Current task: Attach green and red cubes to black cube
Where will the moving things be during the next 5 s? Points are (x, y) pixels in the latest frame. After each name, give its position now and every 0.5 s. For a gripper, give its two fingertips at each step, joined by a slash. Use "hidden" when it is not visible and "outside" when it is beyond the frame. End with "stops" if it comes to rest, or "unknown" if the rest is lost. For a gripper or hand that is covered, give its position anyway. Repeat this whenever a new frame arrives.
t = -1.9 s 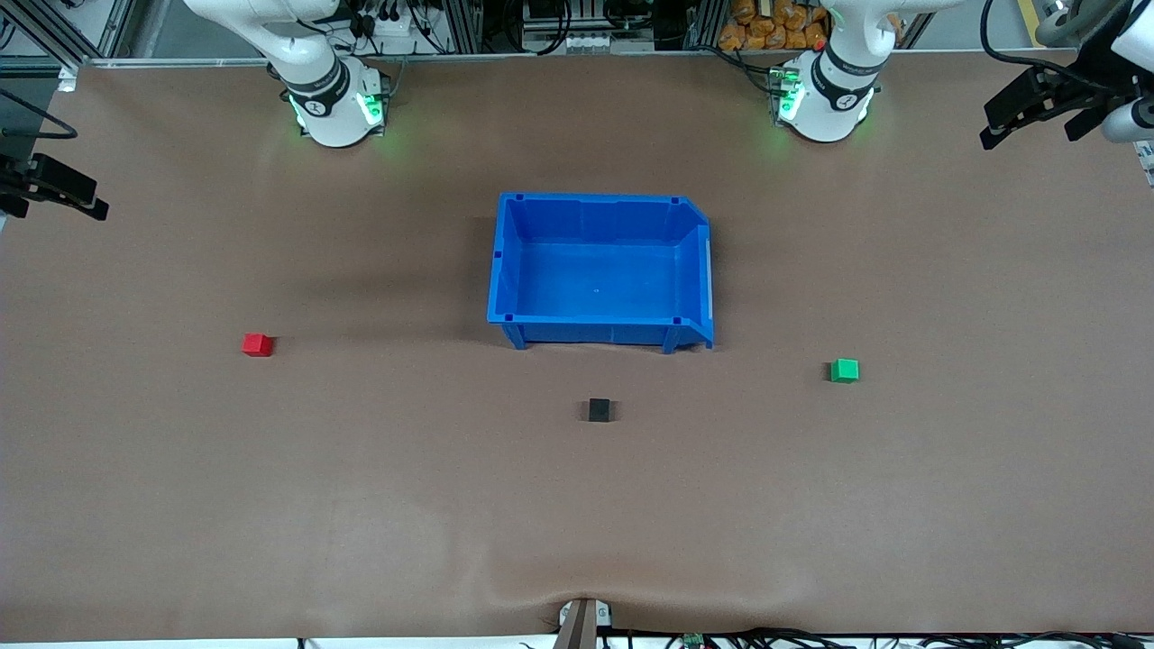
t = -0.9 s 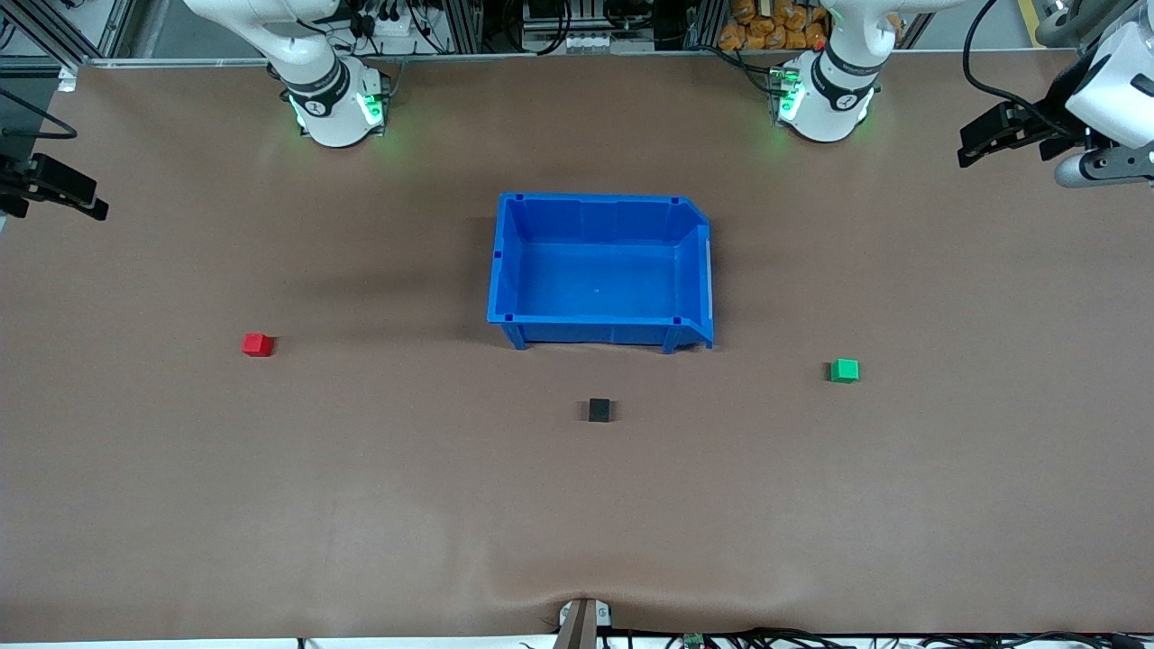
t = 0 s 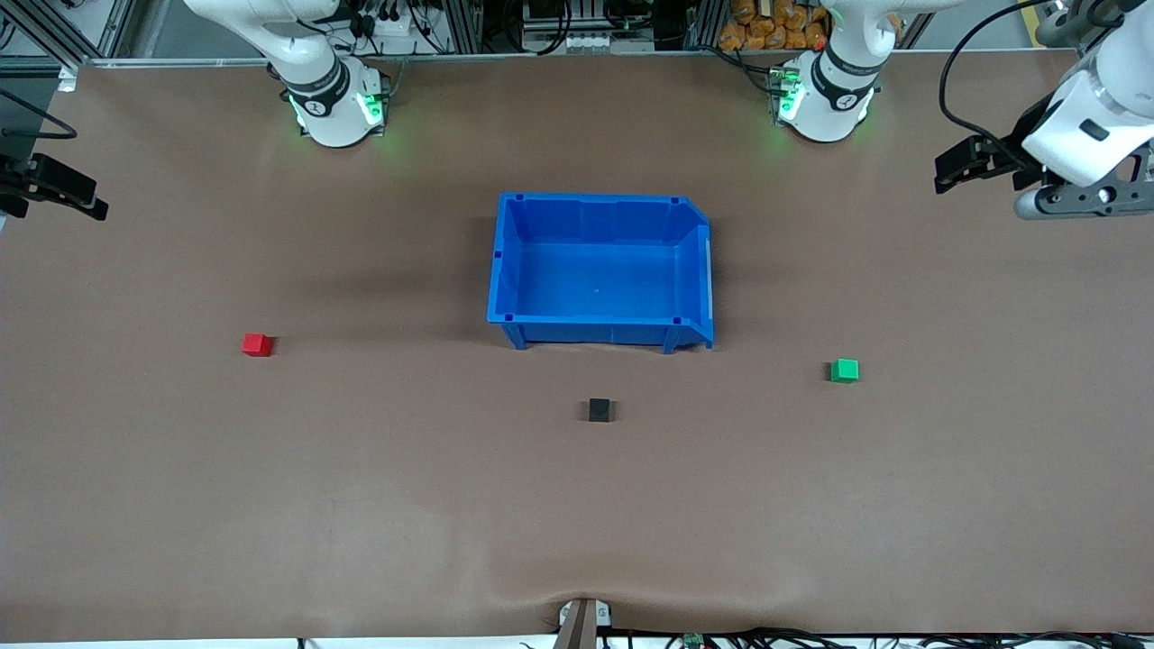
left gripper: (106, 206)/(103, 218) (106, 206)/(103, 218) (106, 206)/(103, 218) (106, 207)/(103, 219) (110, 211)/(106, 224) (113, 219)/(111, 231) (114, 221)/(110, 234) (120, 227)/(118, 241) (124, 239)/(123, 252) (127, 252)/(125, 265) (137, 263)/(135, 276)
right gripper: (936, 177)/(938, 191) (908, 215)/(912, 229) (893, 245)/(895, 259) (879, 271)/(881, 286) (863, 293)/(866, 307) (845, 308)/(849, 321) (839, 330)/(841, 343) (837, 345)/(839, 357) (833, 355)/(835, 368) (829, 365)/(831, 379) (829, 368)/(832, 384)

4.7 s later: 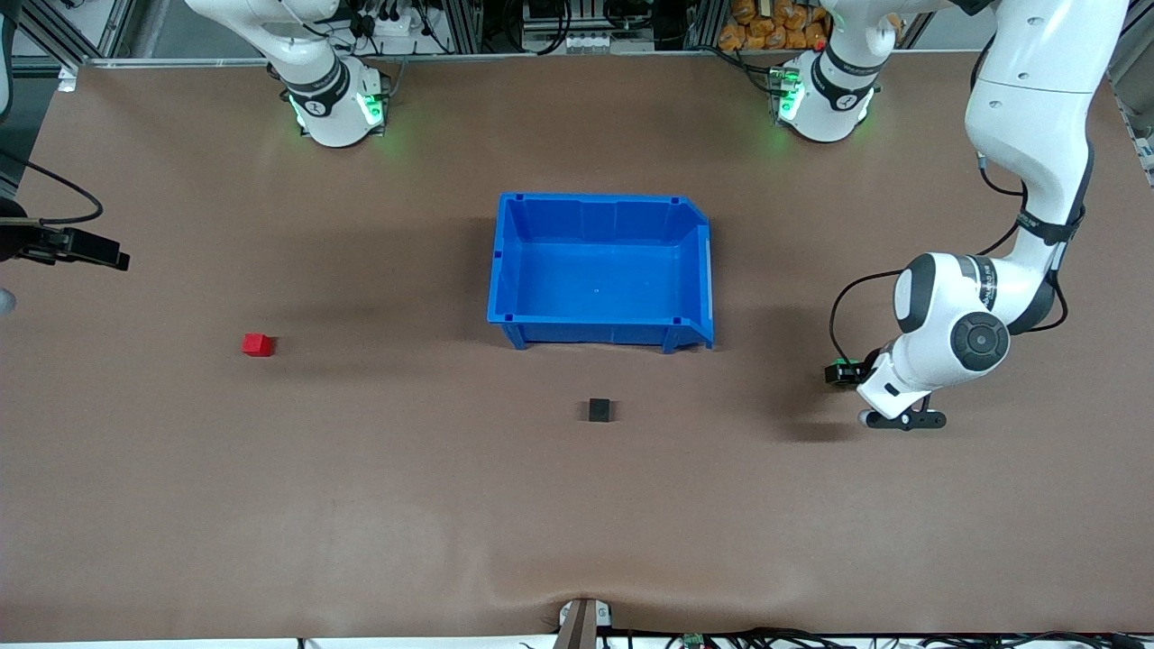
green cube: (844, 370) (844, 370) (846, 370) (847, 372) (837, 383) (809, 398) (771, 406) (721, 408) (670, 410) (637, 411) (630, 410)
left gripper: (128, 256)/(126, 269) (142, 267)/(140, 279) (151, 276)/(149, 288) (158, 285)/(156, 296) (166, 297)/(165, 308) (179, 309)/(179, 319) (193, 314)/(193, 325) (204, 319)/(204, 331) (215, 325)/(215, 337) (226, 329)/(226, 342) (235, 333)/(235, 345)
right gripper: (828, 368)/(829, 382) (830, 368)/(833, 385) (834, 369)/(838, 387) (836, 373)/(841, 390) (826, 387)/(836, 403) (804, 406)/(819, 423) (771, 412)/(787, 432) (724, 406)/(734, 432) (677, 400)/(682, 431) (646, 397)/(648, 431) (639, 397)/(642, 430)

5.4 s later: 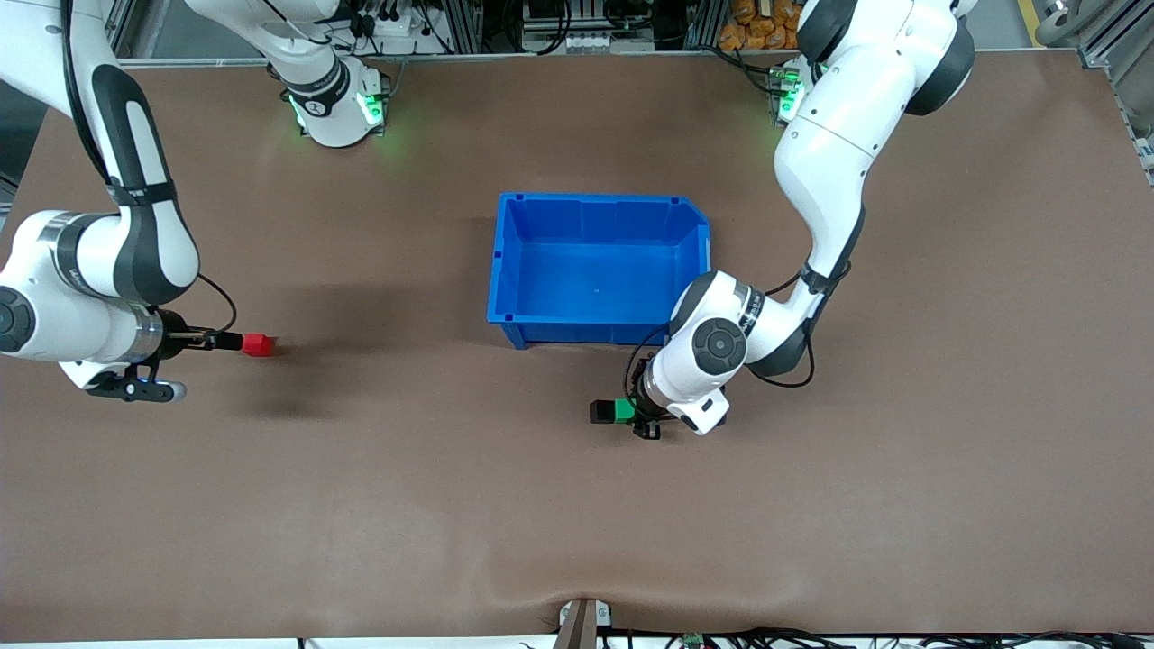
left gripper: (243, 335)/(243, 348) (253, 338)/(252, 350) (260, 341)/(259, 352) (265, 344)/(265, 356) (269, 347)/(269, 359) stops
right gripper: (633, 397)/(637, 429) (631, 397)/(635, 429) (628, 395)/(632, 435) (634, 394)/(637, 442) (666, 404)/(666, 438) (700, 396)/(705, 418) (765, 357)/(773, 377) (847, 312)/(854, 331) (922, 284)/(928, 301) (974, 257)/(980, 273) (985, 231)/(991, 247)

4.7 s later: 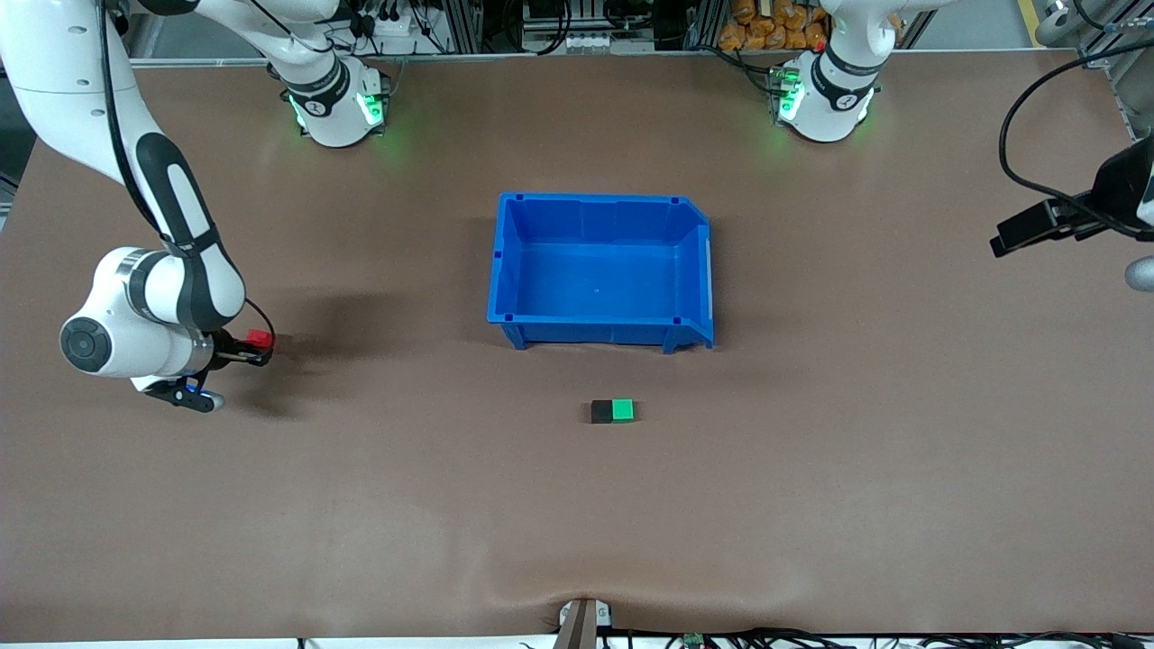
red cube: (260, 343) (271, 345) (284, 347) (303, 351) (326, 355) (346, 359) (360, 362) (374, 364) (387, 369) (409, 374) (426, 379)
left gripper: (270, 350)/(265, 364) (280, 353)/(272, 369) (291, 356)/(281, 375) (310, 361)/(297, 382) (330, 366)/(318, 388) (346, 369)/(335, 393) (355, 368)/(347, 393) (365, 362)/(363, 395) (374, 361)/(380, 393) (392, 363)/(402, 396) (410, 366)/(421, 402)
right gripper: (992, 240)/(997, 256) (980, 223)/(985, 238) (969, 209)/(974, 224) stops

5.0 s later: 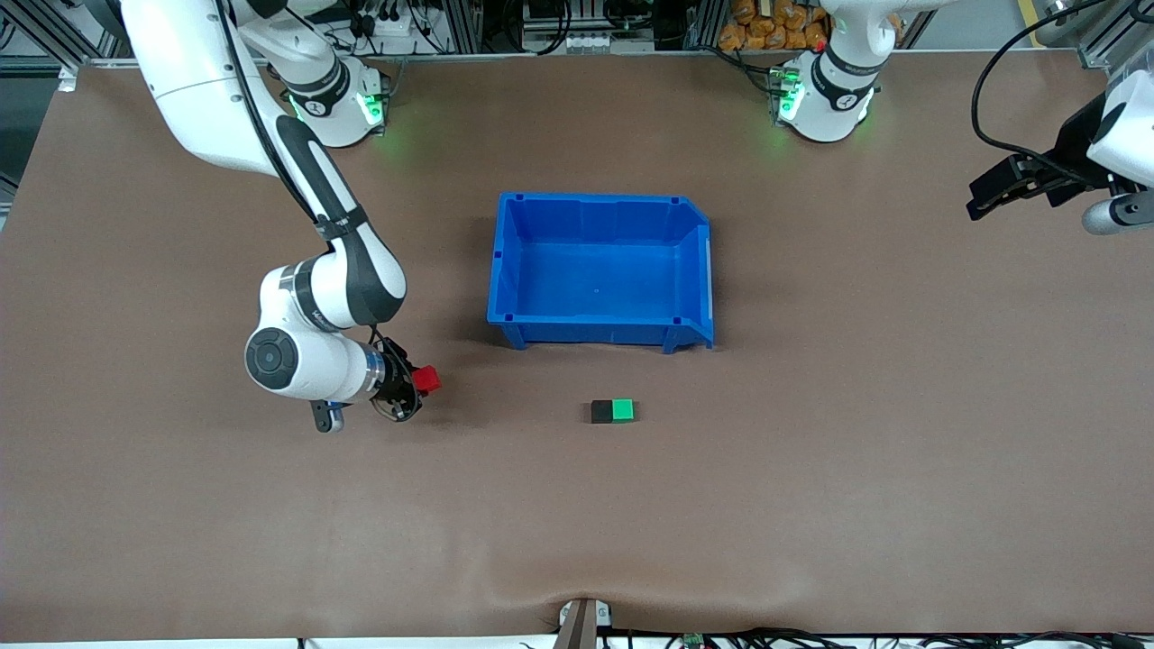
red cube: (426, 379) (434, 381) (444, 386) (457, 391) (470, 396) (484, 405) (499, 414) (512, 418) (526, 422) (539, 424) (552, 425)
left gripper: (409, 366)/(420, 402) (418, 368)/(428, 404) (430, 372)/(437, 409) (444, 375)/(449, 412) (458, 380)/(463, 417) (473, 388)/(476, 426) (490, 398)/(490, 434) (504, 402)/(503, 438) (518, 406)/(515, 442) (533, 409)/(529, 444) (546, 411)/(541, 445)

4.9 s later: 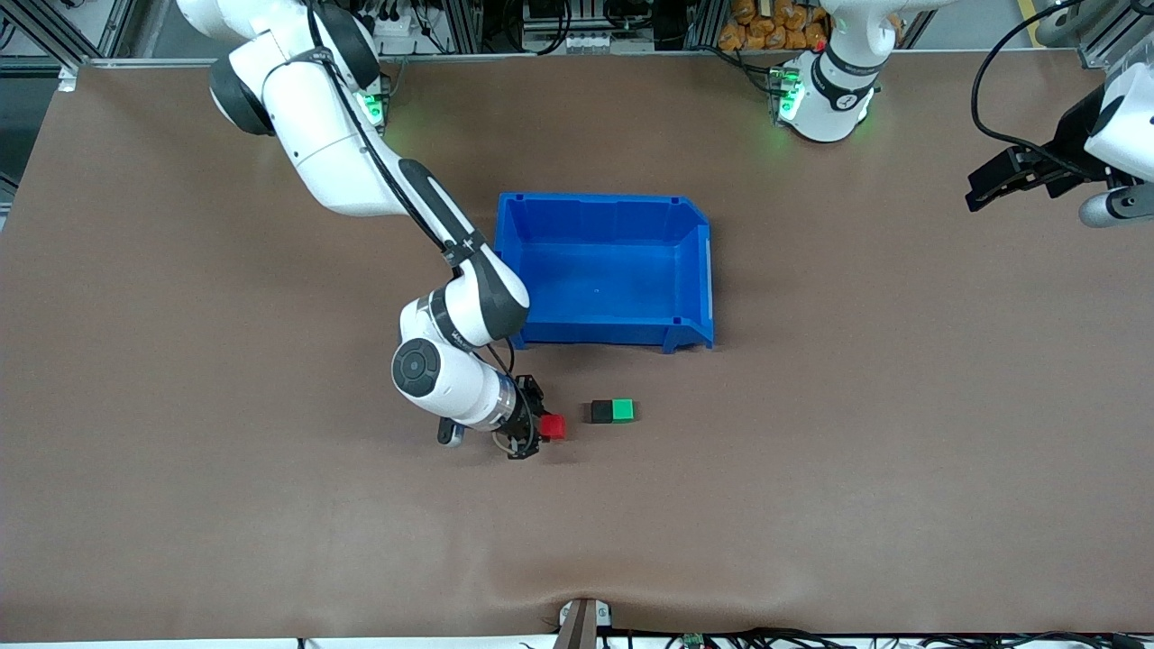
red cube: (550, 425) (559, 423) (567, 421) (570, 418) stops
left gripper: (545, 411)/(539, 445) (553, 409)/(547, 443) (560, 406)/(554, 441) (563, 402)/(558, 438) (566, 399)/(560, 435) (567, 397)/(563, 434) (568, 397)/(564, 434) (570, 393)/(566, 435) stops

